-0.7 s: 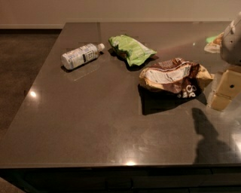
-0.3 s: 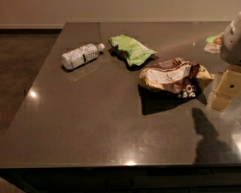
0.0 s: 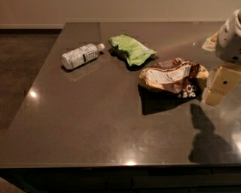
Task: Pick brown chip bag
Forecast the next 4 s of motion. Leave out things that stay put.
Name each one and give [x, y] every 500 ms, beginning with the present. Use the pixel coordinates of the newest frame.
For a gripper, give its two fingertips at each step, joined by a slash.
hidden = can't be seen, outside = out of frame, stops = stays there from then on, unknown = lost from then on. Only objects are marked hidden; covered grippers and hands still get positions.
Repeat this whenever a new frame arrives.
brown chip bag: [175, 78] [175, 78] [175, 78] [175, 78] [174, 79] [172, 79] [167, 78] [166, 67] [165, 54]
robot gripper: [207, 104]/[204, 47] [193, 95]/[197, 45] [186, 91]/[195, 46] [185, 92]/[195, 51] [185, 91]/[192, 64] [184, 85]/[187, 72] [182, 74]/[183, 68] [184, 57]/[184, 52] [185, 43]/[185, 38]

